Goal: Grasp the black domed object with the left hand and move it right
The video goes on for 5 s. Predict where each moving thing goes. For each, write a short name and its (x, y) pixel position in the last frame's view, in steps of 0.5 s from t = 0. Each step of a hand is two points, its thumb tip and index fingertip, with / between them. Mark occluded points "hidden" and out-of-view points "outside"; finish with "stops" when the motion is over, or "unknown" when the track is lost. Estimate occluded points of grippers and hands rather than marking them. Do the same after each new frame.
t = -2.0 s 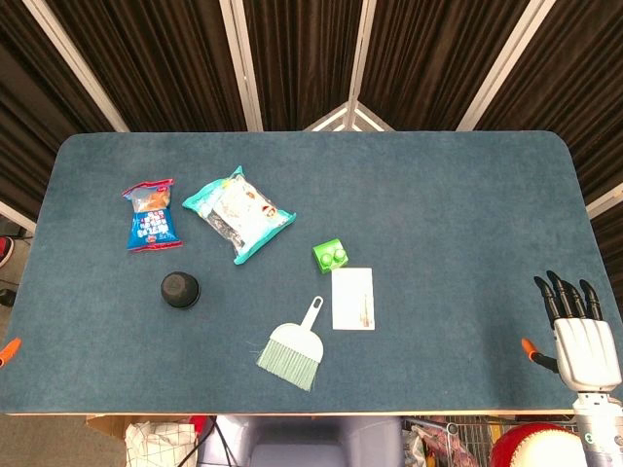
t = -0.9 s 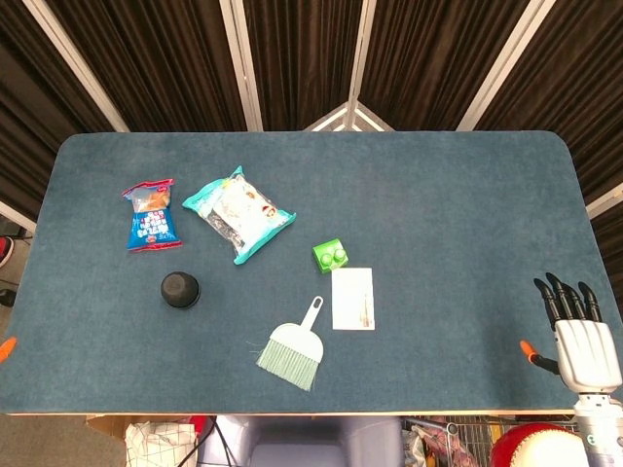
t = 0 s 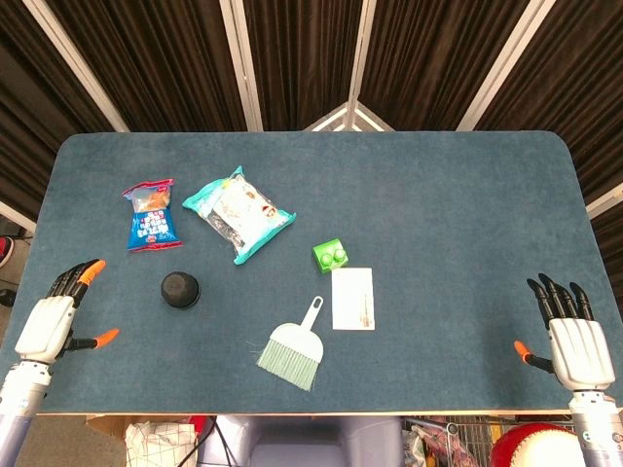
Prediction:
black domed cup cover: (180, 289) (180, 289) (180, 289) (180, 289) (180, 289) (180, 289) (181, 290) (181, 289) (180, 285) (182, 268) (182, 245)
black round base: (181, 291) (181, 291) (181, 291) (181, 291) (181, 291) (181, 291) (183, 291) (183, 290) (182, 286) (186, 269) (188, 247)
left robot hand: (118, 331)/(104, 261) (140, 317)/(123, 252) (154, 311)/(137, 250) (167, 314)/(152, 253) (176, 316)/(163, 257) (186, 315)/(175, 257) (191, 314)/(181, 257) (189, 311)/(178, 256) (187, 305)/(176, 250) (194, 291)/(181, 232) (197, 273)/(188, 212)
right robot hand: (515, 341)/(528, 279) (513, 342)/(525, 280) (513, 346)/(523, 284) (508, 345)/(518, 283) (507, 344)/(516, 283) (504, 344)/(513, 283) (505, 343)/(514, 282) (502, 343)/(511, 282) (502, 343)/(511, 282) (504, 342)/(515, 282) (505, 343)/(517, 281)

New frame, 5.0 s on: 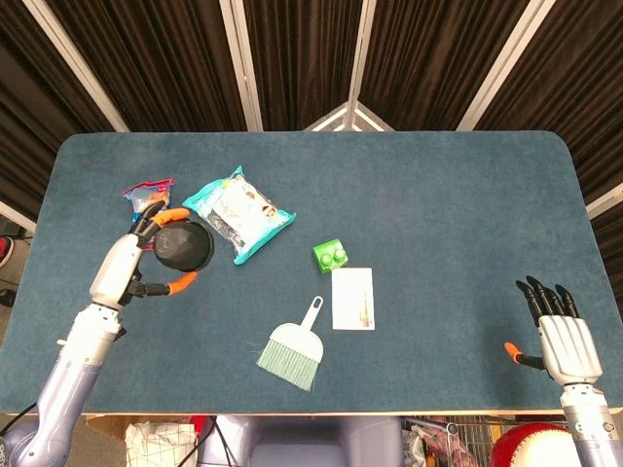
black domed cup cover: (182, 245) (173, 255) (186, 250) (172, 254) (168, 260) (186, 259) (186, 256) (172, 265) (181, 269) (186, 276) (189, 281)
black round base: (188, 247) (178, 256) (191, 252) (178, 254) (175, 260) (192, 259) (191, 257) (176, 265) (184, 270) (189, 277) (190, 283)
left robot hand: (197, 273)/(188, 212) (187, 280)/(180, 226) (198, 277)/(193, 224) (187, 282)/(180, 226) (185, 290)/(179, 231) (200, 287)/(196, 232) (200, 284)/(195, 230) (184, 289)/(179, 241) (190, 290)/(186, 248) (194, 296)/(191, 256) (195, 300)/(193, 261)

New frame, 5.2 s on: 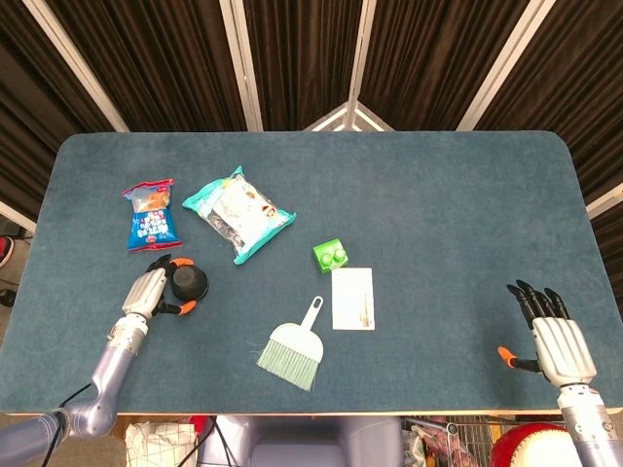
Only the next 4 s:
black domed cup cover: (189, 282) (190, 277) (189, 275) (191, 270) (205, 264) (225, 269) (234, 279) stops
left robot hand: (196, 302)/(193, 263) (190, 295)/(185, 249) (188, 291)/(183, 247) (189, 282)/(186, 244) (201, 277)/(199, 238) (221, 280)/(222, 243) (231, 291)/(234, 255) (232, 298)/(233, 252) (230, 306)/(227, 243)

